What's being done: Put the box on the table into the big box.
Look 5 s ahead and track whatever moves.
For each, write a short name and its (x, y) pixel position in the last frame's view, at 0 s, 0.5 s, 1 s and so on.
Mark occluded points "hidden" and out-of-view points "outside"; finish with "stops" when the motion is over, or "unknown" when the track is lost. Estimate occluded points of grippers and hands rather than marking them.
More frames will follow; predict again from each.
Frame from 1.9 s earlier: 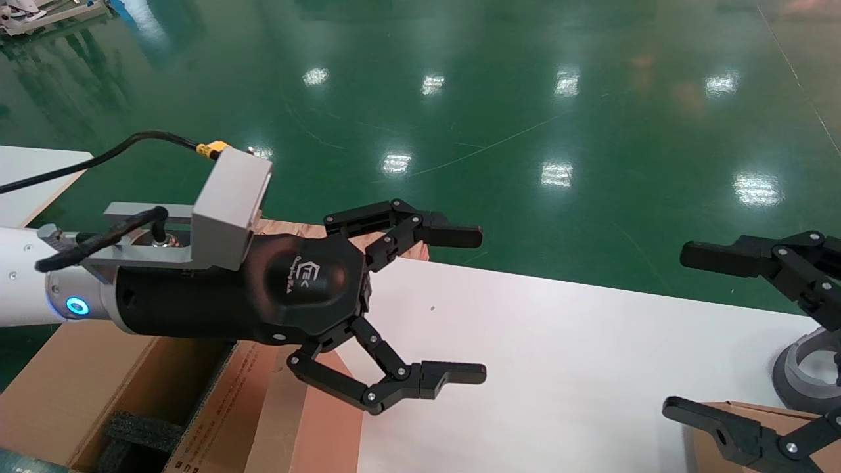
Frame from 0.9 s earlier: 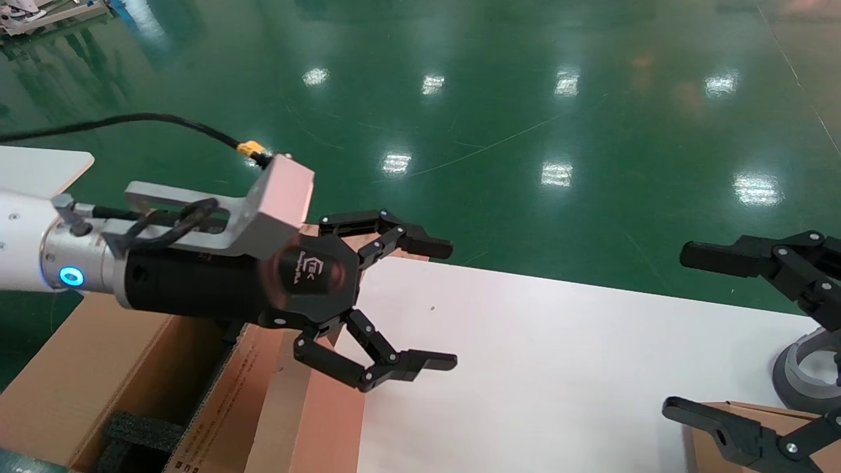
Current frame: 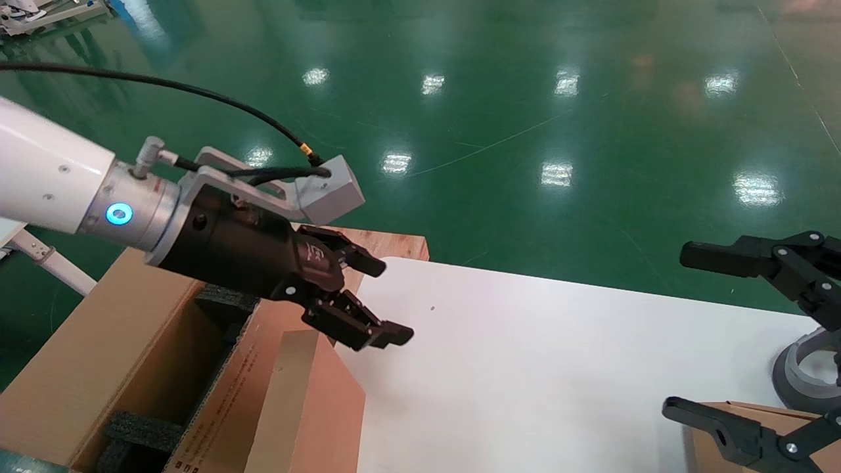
robot's left gripper: (371, 296) (344, 275) (319, 277) (304, 300) (302, 303) (266, 375) (246, 413) (270, 375) (289, 376) (295, 392) (293, 389)

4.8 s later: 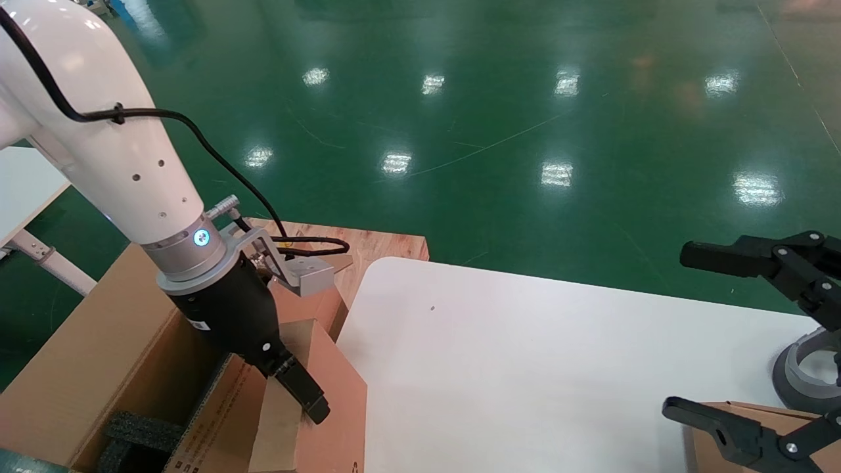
small cardboard box: (314, 418) (312, 418) (308, 416) (302, 400) (311, 331) (310, 176) (271, 108) (178, 171) (84, 234) (91, 289) (103, 335)
robot's left gripper: (293, 390) (293, 388) (294, 388) (296, 390) (314, 319) (320, 146) (245, 80) (132, 126) (94, 220) (82, 274) (110, 305)
robot's right gripper: (791, 376) (790, 376) (782, 373) (761, 368) (752, 365) (752, 365) (752, 365) (756, 366) (771, 370) (787, 375) (791, 376)

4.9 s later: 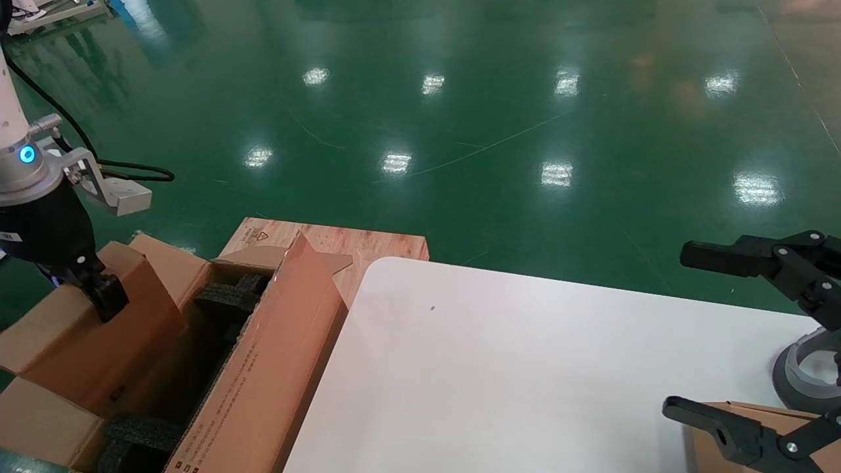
small cardboard box: (97, 332) (127, 343) (136, 342) (136, 326) (133, 321) (132, 321) (136, 327) (144, 330) (155, 331) (167, 328) (173, 318)
large open cardboard box with foam inserts: (192, 384) (192, 384) (192, 384) (192, 384) (192, 384) (192, 384) (192, 384) (186, 381) (180, 377) (173, 368) (179, 364)
robot's left gripper: (104, 302) (132, 311) (140, 309) (138, 296) (138, 298) (131, 290) (137, 300) (143, 304) (161, 300) (173, 296) (179, 288)

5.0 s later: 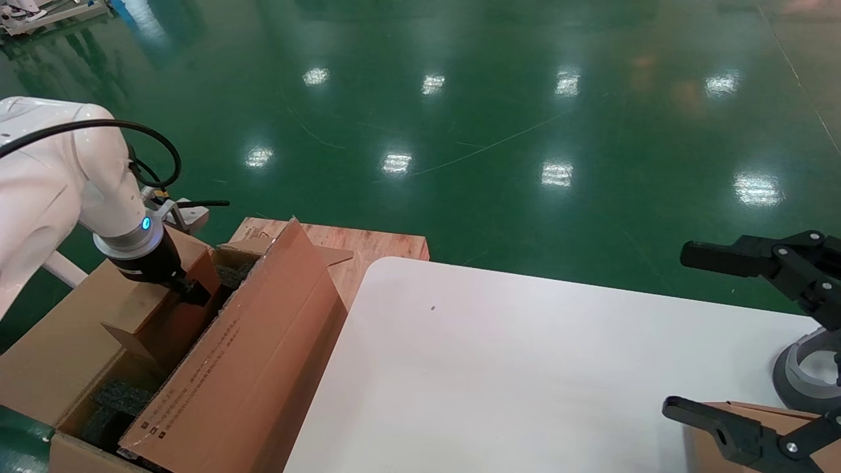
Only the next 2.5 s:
small cardboard box: (173, 318) (175, 318) (167, 318) (179, 358) (189, 385) (191, 392)
large open cardboard box with foam inserts: (179, 364) (181, 364) (181, 371) (184, 382) stops
robot's left gripper: (179, 288) (181, 288) (181, 287) (182, 286) (191, 274) (237, 228)

